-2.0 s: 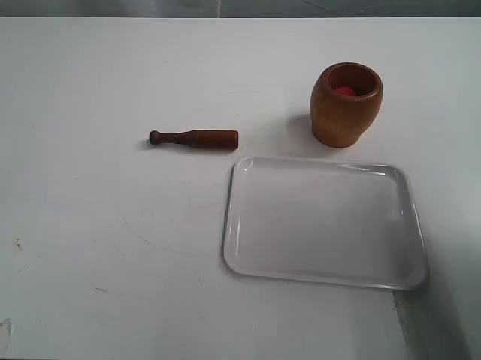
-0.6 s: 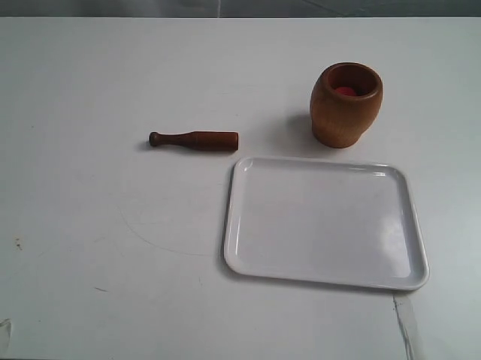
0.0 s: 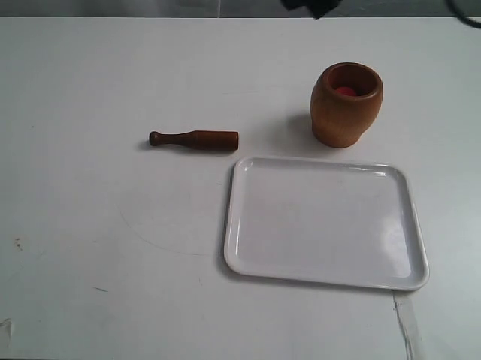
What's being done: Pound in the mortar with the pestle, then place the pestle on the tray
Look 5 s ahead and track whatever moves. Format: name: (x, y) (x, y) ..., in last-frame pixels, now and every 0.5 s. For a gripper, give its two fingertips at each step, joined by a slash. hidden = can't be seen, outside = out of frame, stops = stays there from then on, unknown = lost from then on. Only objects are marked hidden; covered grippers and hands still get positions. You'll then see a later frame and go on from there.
brown wooden pestle: (194, 140) (194, 140) (194, 140) (194, 140) (194, 140) (195, 131) (197, 110) (190, 18) hidden hidden (348, 11)
robot's right gripper: (280, 0)/(280, 0) (198, 81)/(198, 81) (183, 113)/(183, 113) (149, 144)/(153, 119) (165, 152)/(168, 125) (187, 151)/(187, 140) (179, 125)/(181, 113) (146, 3)/outside outside outside outside

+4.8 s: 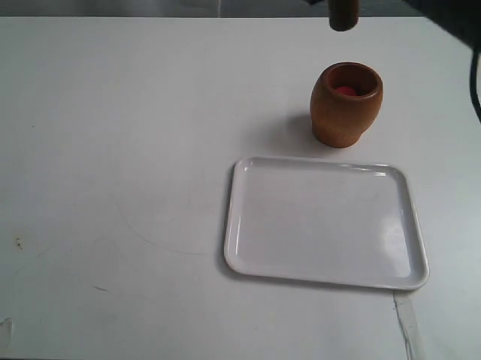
brown wooden pestle: (343, 2) (353, 22) (359, 43) (362, 36) (365, 27) (364, 31) (368, 18) (367, 21) (373, 7) (363, 31) (348, 75)
robot's right gripper: outside outside (353, 20)/(370, 18) (350, 34)/(367, 32) outside (347, 36)/(364, 34) outside (347, 38)/(363, 35) outside (344, 39)/(361, 36) outside

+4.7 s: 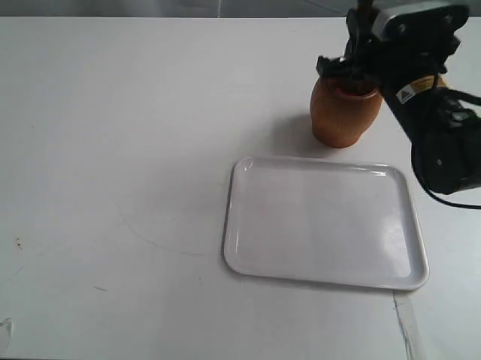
brown wooden pestle: (359, 41) (341, 97) (322, 153) (326, 204) (326, 214) (321, 217) (316, 220) stops
robot's right gripper: (353, 12)/(371, 8) (333, 7)/outside (287, 129)/(300, 117) (293, 195)/(304, 185) (294, 199)/(305, 189) (297, 158)/(319, 142) (356, 55)/(356, 55) outside outside stops

